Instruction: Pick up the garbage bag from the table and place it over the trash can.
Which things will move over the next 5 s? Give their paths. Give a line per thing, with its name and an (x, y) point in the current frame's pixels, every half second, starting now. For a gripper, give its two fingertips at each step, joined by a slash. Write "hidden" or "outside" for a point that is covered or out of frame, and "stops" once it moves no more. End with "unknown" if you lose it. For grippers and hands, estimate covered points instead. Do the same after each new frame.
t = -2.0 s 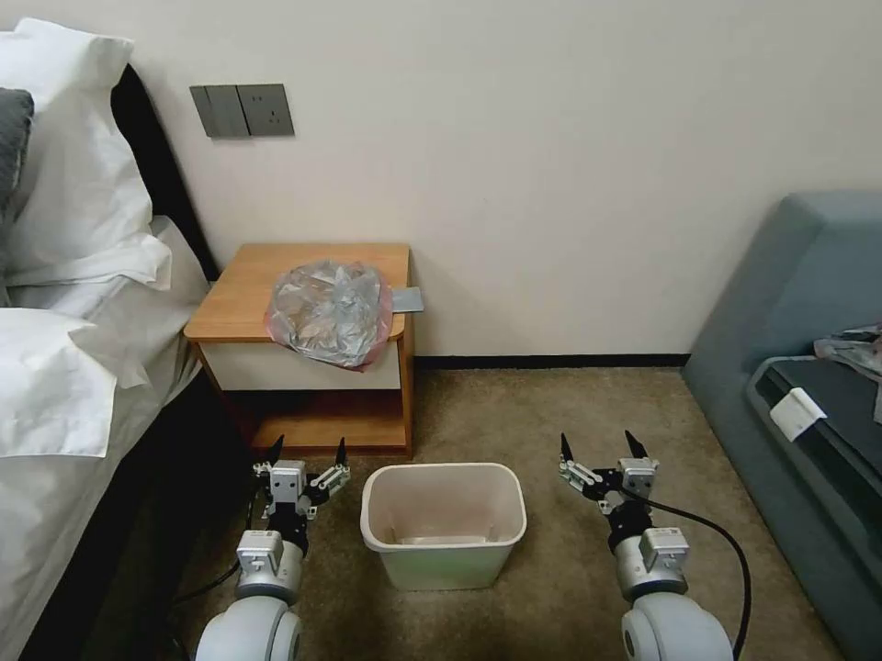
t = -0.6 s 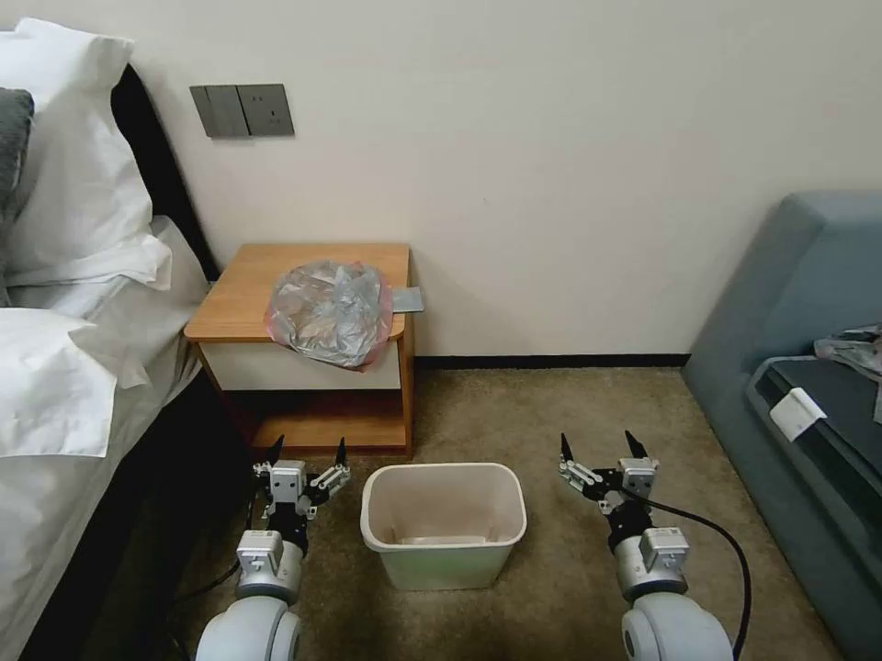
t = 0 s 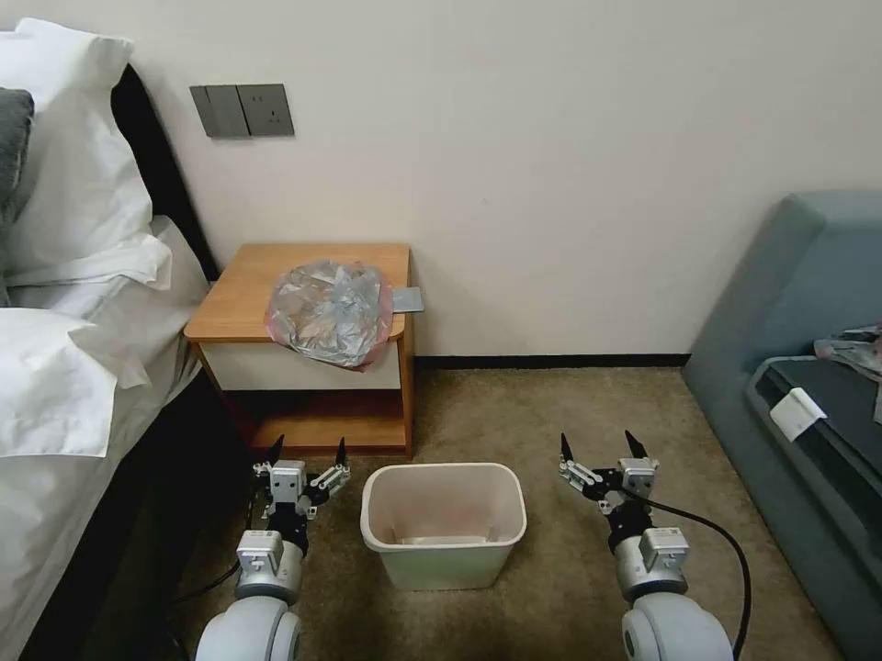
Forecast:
robot's left gripper: (284, 435)/(346, 437) (284, 435)/(346, 437) (264, 395)/(338, 396) (232, 388)/(317, 386) (232, 405)/(313, 401) (239, 403)/(320, 400) stops
robot's right gripper: (626, 434)/(563, 436) (626, 434)/(563, 436) (644, 416)/(572, 417) (663, 408)/(584, 406) (648, 404)/(575, 400) (622, 388)/(561, 378) (542, 347)/(511, 323) (460, 324)/(450, 290) (436, 330)/(428, 295) (422, 325)/(413, 293) (412, 311)/(408, 296)

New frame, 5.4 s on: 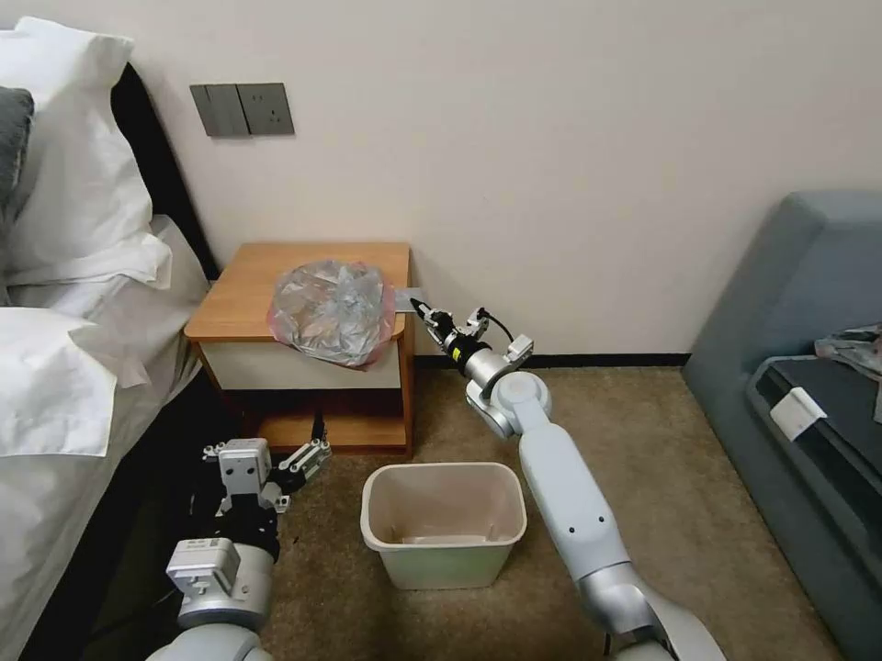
gray garbage bag with pink trim: (335, 311) (331, 321) (332, 391) (382, 501) (379, 519) (378, 519) (378, 519) (378, 519) (380, 519) (394, 520) (405, 521)
robot's left gripper: (243, 408)/(323, 405) (247, 405)/(325, 402) (244, 392)/(323, 389) (258, 385)/(336, 384) (259, 386)/(337, 384) (260, 387)/(337, 386) (275, 420)/(348, 420) (288, 456)/(353, 452) (306, 476)/(362, 472) (331, 493)/(383, 490) (341, 495)/(391, 492)
robot's right gripper: (411, 301)/(411, 301) (409, 311)/(409, 311) (409, 367)/(409, 367) (434, 463)/(433, 463) (458, 485)/(453, 481) (500, 487)/(477, 469) (521, 453)/(488, 429) (524, 455)/(489, 431) (524, 455)/(490, 431) (528, 458)/(495, 433) (530, 459)/(497, 434)

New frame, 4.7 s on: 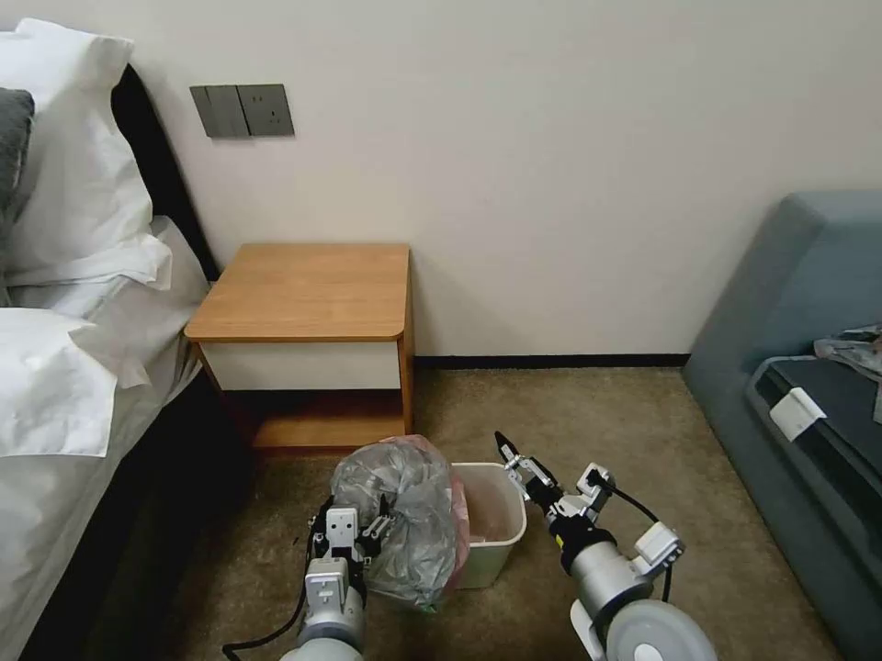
gray garbage bag with pink trim: (400, 521) (408, 521) (408, 521) (402, 521) (395, 499) (391, 480) (386, 465) (380, 461) (378, 456) (384, 446) (390, 436)
pale plastic trash can: (442, 525) (442, 525) (442, 525) (440, 526) (431, 508) (428, 486) (425, 467) (422, 460) (418, 456) (413, 452) (408, 447)
robot's left gripper: (334, 496)/(385, 493) (345, 497)/(393, 493) (346, 500)/(392, 496) (356, 507)/(383, 503) (354, 471)/(359, 471) (349, 444)/(353, 443) (345, 443)/(350, 442) (340, 439)/(345, 439) (330, 439)/(334, 438) (323, 437)/(327, 435) (321, 438)/(325, 436)
robot's right gripper: (529, 460)/(496, 435) (531, 462)/(498, 436) (531, 464)/(498, 439) (532, 463)/(498, 438) (512, 447)/(470, 436) (475, 446)/(430, 446) (440, 437)/(405, 438) (417, 433)/(405, 433) (415, 430)/(415, 430) (442, 397)/(441, 397) (465, 376)/(465, 376)

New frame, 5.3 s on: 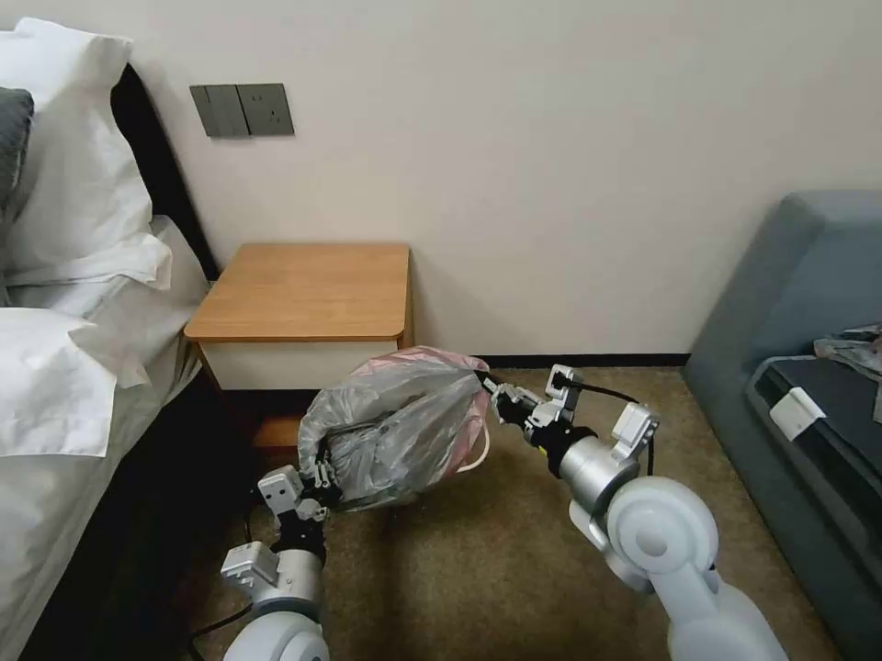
gray garbage bag with pink trim: (394, 430) (400, 429) (406, 428) (411, 431) (411, 432) (405, 427) (404, 423) (402, 419) (406, 420) (409, 423) (416, 420)
pale plastic trash can: (405, 445) (410, 444) (415, 444) (419, 443) (420, 443) (419, 442) (417, 437) (416, 432) (420, 432) stops
robot's left gripper: (319, 435)/(323, 434) (328, 432)/(332, 431) (332, 431)/(336, 429) (338, 432)/(341, 430) (338, 433)/(341, 431) (336, 432)/(339, 430) (331, 427)/(334, 425) (331, 426)/(334, 424) (335, 428)/(338, 426) stops
robot's right gripper: (476, 372)/(476, 372) (495, 366)/(495, 366) (489, 383)/(489, 383) (502, 394)/(502, 394) (507, 393)/(496, 387) (511, 389)/(488, 368) (512, 393)/(496, 359) (495, 387)/(481, 363) (491, 373)/(487, 365) (495, 377)/(495, 377) (510, 388)/(510, 388)

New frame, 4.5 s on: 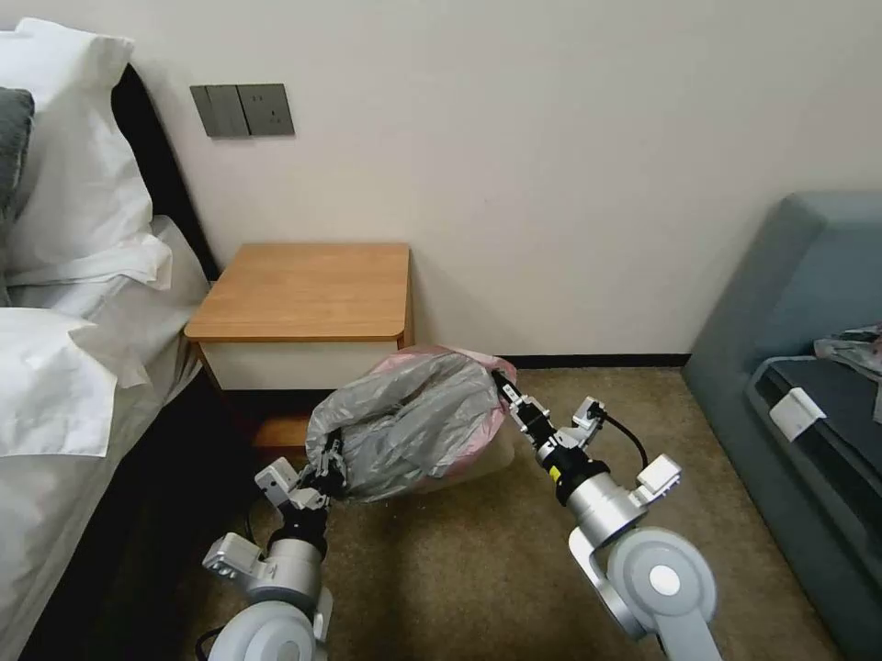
gray garbage bag with pink trim: (409, 423) (416, 420) (422, 416) (422, 417) (422, 418) (420, 416) (420, 415) (423, 416) (426, 415) stops
pale plastic trash can: (422, 432) (425, 431) (430, 426) (430, 427) (430, 428) (428, 423) (427, 420) (429, 421) (431, 420) stops
robot's left gripper: (335, 427)/(338, 424) (337, 423)/(340, 420) (350, 423)/(353, 421) (350, 419)/(352, 417) (352, 419)/(354, 416) (349, 421)/(352, 419) (345, 417)/(348, 415) (349, 416)/(352, 414) (351, 404)/(355, 403) (352, 396)/(356, 395) (353, 389)/(357, 389)
robot's right gripper: (495, 377)/(495, 377) (510, 388)/(510, 388) (506, 374)/(506, 374) (503, 401)/(503, 401) (511, 400)/(511, 400) (521, 406)/(507, 399) (547, 410)/(517, 392) (532, 364)/(485, 371) (466, 385)/(432, 426) (417, 411)/(408, 419) (404, 408)/(404, 408)

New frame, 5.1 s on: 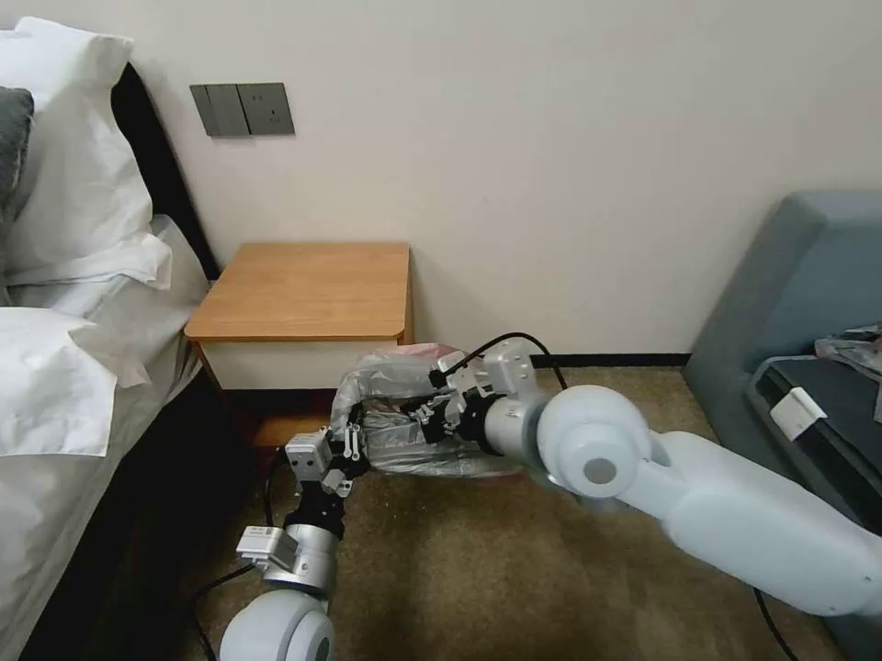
gray garbage bag with pink trim: (433, 413) (436, 415) (440, 423) (444, 426) (447, 427) (451, 428) (455, 429) (459, 430) (460, 433) stops
pale plastic trash can: (438, 417) (441, 419) (446, 427) (449, 430) (452, 432) (456, 434) (460, 435) stops
robot's left gripper: (354, 388)/(358, 388) (361, 386)/(365, 386) (367, 386)/(372, 386) (371, 382)/(376, 383) (374, 384)/(378, 385) (376, 382)/(380, 383) (380, 380)/(384, 381) (381, 379)/(386, 380) (380, 385)/(385, 386) (380, 399)/(385, 399) (377, 410)/(381, 409)
robot's right gripper: (403, 410)/(402, 410) (404, 416)/(404, 416) (412, 429)/(412, 429) (412, 434)/(411, 434) (414, 435)/(413, 435) (417, 431)/(417, 432) stops

